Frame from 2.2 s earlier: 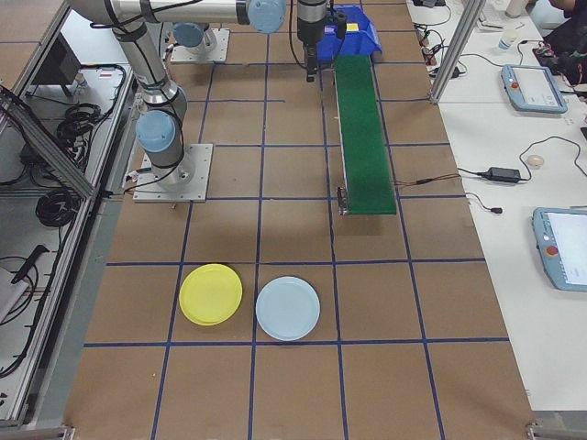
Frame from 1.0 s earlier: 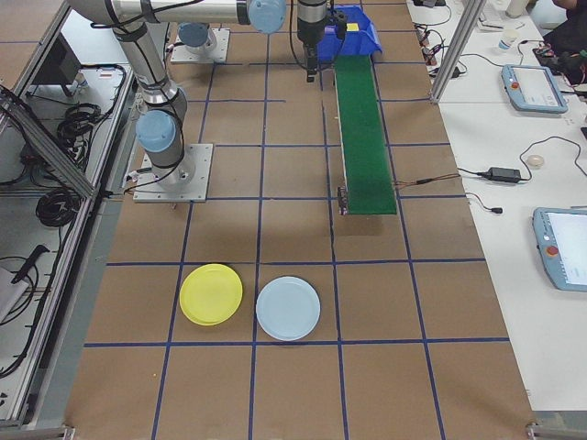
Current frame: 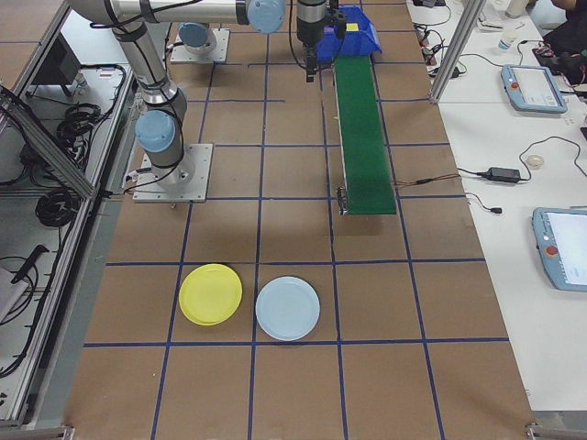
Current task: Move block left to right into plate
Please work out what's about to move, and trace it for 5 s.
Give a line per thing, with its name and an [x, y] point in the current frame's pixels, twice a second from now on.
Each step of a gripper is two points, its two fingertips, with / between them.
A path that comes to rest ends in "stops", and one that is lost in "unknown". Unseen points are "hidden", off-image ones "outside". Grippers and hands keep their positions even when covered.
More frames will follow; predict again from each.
purple cube: hidden hidden hidden hidden [344, 10] [351, 19] [355, 36] [355, 55] [355, 64] [356, 69] [357, 74]
robot's left gripper: [335, 20]/[335, 33] [330, 29]/[329, 40] [325, 42]/[324, 46] [332, 36]/[332, 38] [341, 16]/[341, 18] [350, 19]/[351, 22] [353, 48]/[354, 52] [351, 55]/[354, 66] [352, 37]/[355, 49] [355, 17]/[359, 29] [358, 17]/[361, 30]

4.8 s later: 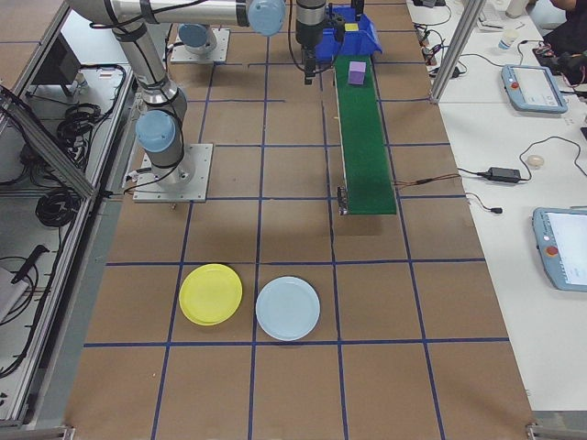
purple cube: [357, 72] [357, 78] [358, 84] [359, 90] [360, 96] [361, 102] [363, 108] [364, 114] [365, 120] [365, 126] [365, 132]
yellow cube: [351, 30] [351, 30] [350, 26] [348, 20] [347, 14] [347, 20] [349, 36] [350, 50] [349, 55] [349, 60] [349, 65]
robot's left gripper: [358, 14]/[362, 27] [356, 24]/[359, 36] [356, 38]/[358, 43] [358, 32]/[359, 35] [352, 13]/[353, 17] [353, 26]/[354, 30] [356, 51]/[356, 55] [355, 55]/[356, 64] [351, 53]/[352, 66] [351, 34]/[352, 48] [334, 0]/[337, 13]
robot's right gripper: [302, 66]/[304, 85] [302, 67]/[304, 86] [303, 66]/[305, 85] [303, 66]/[305, 86] [303, 66]/[304, 85] [316, 69]/[318, 88] [352, 87]/[353, 109] [373, 110]/[372, 134] [374, 116]/[372, 139] [374, 116]/[371, 139] [366, 131]/[364, 140]

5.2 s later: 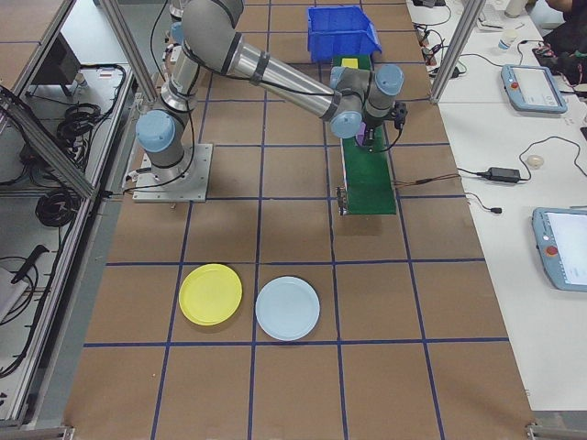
purple cube: [365, 135] [338, 178] [312, 220] [304, 250] [297, 280] [289, 309] stops
yellow cube: [349, 68] [350, 74] [350, 80] [351, 86] [352, 91] [353, 96] hidden hidden [355, 116] [356, 121] [356, 127]
robot's left gripper: outside/[325, 2] outside outside outside outside stops
robot's right gripper: [365, 137]/[364, 143] [359, 154]/[361, 159] [306, 227]/[308, 233] [278, 292]/[284, 309] [277, 304]/[288, 334] [286, 261]/[293, 290] [339, 169]/[342, 194] [361, 122]/[356, 147] [364, 115]/[356, 139] stops

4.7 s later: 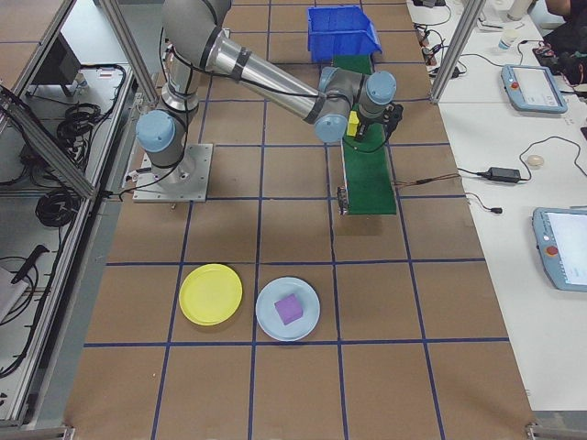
yellow cube: [356, 124] [357, 129] [358, 135] [356, 138] [329, 168] [292, 211] [239, 259] [218, 279] [216, 282] stops
robot's right gripper: [366, 116]/[357, 139] [365, 119]/[357, 140] [360, 132]/[356, 143] [354, 143]/[352, 150] [338, 144]/[338, 151] [287, 210]/[287, 219] [224, 263]/[224, 274] [198, 274]/[195, 303] [201, 281]/[199, 313] [230, 268]/[228, 299] [286, 206]/[289, 233]

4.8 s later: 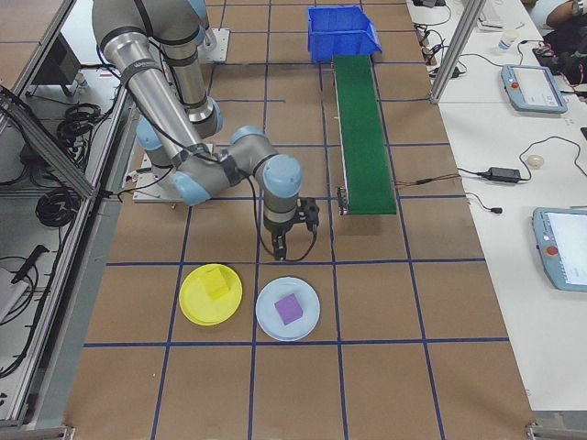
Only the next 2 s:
robot's right gripper: [270, 230]/[272, 259] [301, 156]/[303, 180] [308, 75]/[305, 97] [306, 58]/[302, 78] [306, 61]/[302, 80]

